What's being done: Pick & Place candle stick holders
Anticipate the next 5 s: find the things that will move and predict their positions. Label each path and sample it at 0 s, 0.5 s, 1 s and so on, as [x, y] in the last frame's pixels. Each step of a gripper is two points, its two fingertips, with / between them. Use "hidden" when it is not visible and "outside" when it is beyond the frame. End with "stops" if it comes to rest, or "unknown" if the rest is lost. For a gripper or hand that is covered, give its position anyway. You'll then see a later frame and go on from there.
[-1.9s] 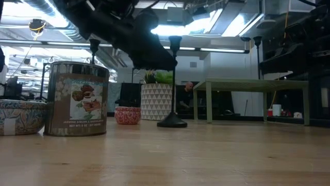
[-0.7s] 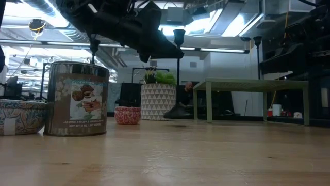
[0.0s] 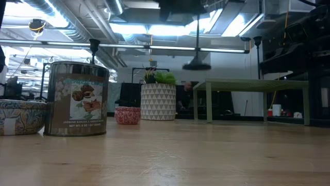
black candlestick holder: [197, 30] [206, 28] [215, 29] [221, 37] [225, 43] [219, 53] [214, 59] [211, 60] stops
robot's left gripper: [202, 9]/[202, 8] outside [216, 16]/[216, 15] [225, 27]/[225, 27] [225, 30]/[226, 30] [221, 43]/[221, 43] [215, 50]/[215, 50] [214, 44]/[214, 44] [212, 49]/[212, 48] [212, 48]/[214, 47] [212, 49]/[216, 47]

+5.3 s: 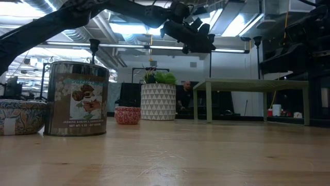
robot's left gripper: [211, 51]/[215, 49] [205, 49]/[209, 47] [206, 41]/[209, 39] [212, 41]/[215, 40] [222, 49]/[226, 48] [223, 16]/[225, 14] [185, 19]/[187, 18] [169, 26]/[170, 24] [169, 27]/[170, 25] [169, 27]/[170, 25] [169, 29]/[170, 28]
robot's right gripper: [264, 64]/[261, 65] [264, 64]/[261, 65] [264, 64]/[261, 65] [264, 64]/[261, 65] [264, 64]/[261, 65] [263, 62]/[260, 63] [262, 57]/[259, 57] [245, 45]/[245, 46] [225, 29]/[225, 30] [219, 26]/[219, 27] [208, 39]/[212, 40]

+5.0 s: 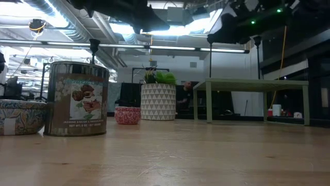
black candlestick holder: [210, 60] [210, 60] [210, 60] [211, 60] [212, 59] [215, 59] [223, 60] [231, 60] [235, 61] stops
robot's right gripper: [208, 39]/[212, 40] [212, 44]/[222, 45] [207, 53]/[215, 54] [208, 57]/[213, 57] [211, 58]/[213, 58] [217, 51]/[218, 51] [236, 52]/[237, 52] [239, 56]/[239, 56] [237, 59]/[237, 59] [235, 60]/[237, 60] [233, 59]/[240, 60]

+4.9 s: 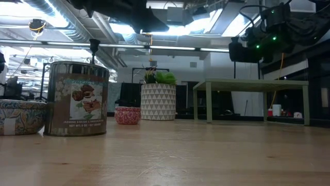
robot's right gripper: [233, 60]/[239, 61] [238, 56]/[246, 59] [259, 48]/[268, 50] [259, 56]/[268, 56] [260, 60]/[267, 60] [262, 60]/[264, 60] [263, 60]/[263, 60] [262, 60]/[264, 60] [255, 57]/[264, 57] [258, 61]/[268, 60] [261, 61]/[264, 60]

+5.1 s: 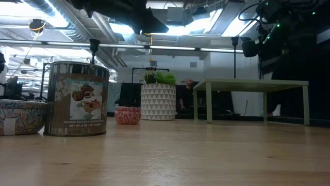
robot's right gripper: [262, 61]/[264, 60] [262, 60]/[263, 60] [262, 59]/[263, 59] [262, 58]/[262, 58] [261, 60]/[262, 60] [261, 61]/[262, 61] [259, 63]/[264, 62] [248, 67]/[259, 67] [248, 69]/[259, 68] [249, 70]/[260, 69] [247, 74]/[257, 73]

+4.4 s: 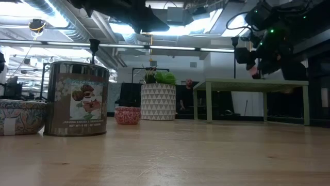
robot's left gripper: [169, 30]/[169, 29] [169, 30]/[169, 29] [169, 30]/[169, 29] [169, 30]/[169, 29] [169, 30]/[169, 29] [169, 30]/[169, 29] [169, 30]/[169, 29] [169, 30]/[169, 29] [169, 28]/[170, 26] [168, 26]/[169, 25] [152, 29]/[152, 27]
robot's right gripper: [249, 69]/[259, 69] [247, 73]/[257, 72] [244, 68]/[253, 69] [237, 66]/[244, 69] [244, 54]/[246, 59] [250, 46]/[249, 54] [254, 47]/[252, 55] [280, 23]/[268, 36] [296, 23]/[274, 35] [302, 38]/[277, 46] [286, 53]/[268, 58]

